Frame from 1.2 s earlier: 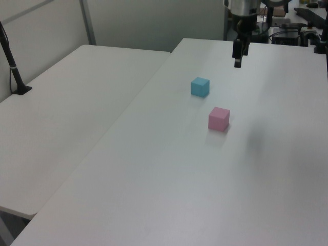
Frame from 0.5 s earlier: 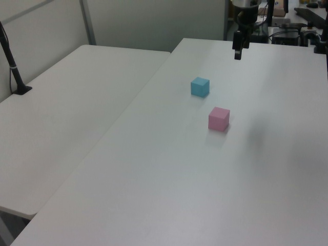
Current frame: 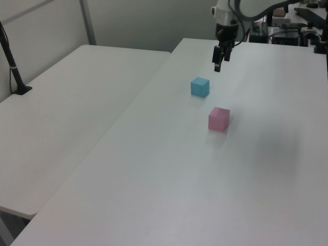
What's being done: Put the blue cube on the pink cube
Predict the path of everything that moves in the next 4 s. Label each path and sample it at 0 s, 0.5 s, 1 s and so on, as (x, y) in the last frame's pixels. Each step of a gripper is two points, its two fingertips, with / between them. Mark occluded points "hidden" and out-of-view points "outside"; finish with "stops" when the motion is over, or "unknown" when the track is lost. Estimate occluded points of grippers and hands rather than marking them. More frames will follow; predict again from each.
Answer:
blue cube: (200, 87) (200, 87) (199, 87) (193, 83) (208, 86) (217, 97) (219, 103) stops
gripper: (226, 62)/(217, 72) (207, 73)/(197, 82) (203, 83)/(195, 93) (196, 81)/(190, 87) (212, 84)/(208, 91) (220, 96)/(214, 104) (223, 98)/(215, 109) (226, 87)/(216, 99) (235, 60)/(226, 71)

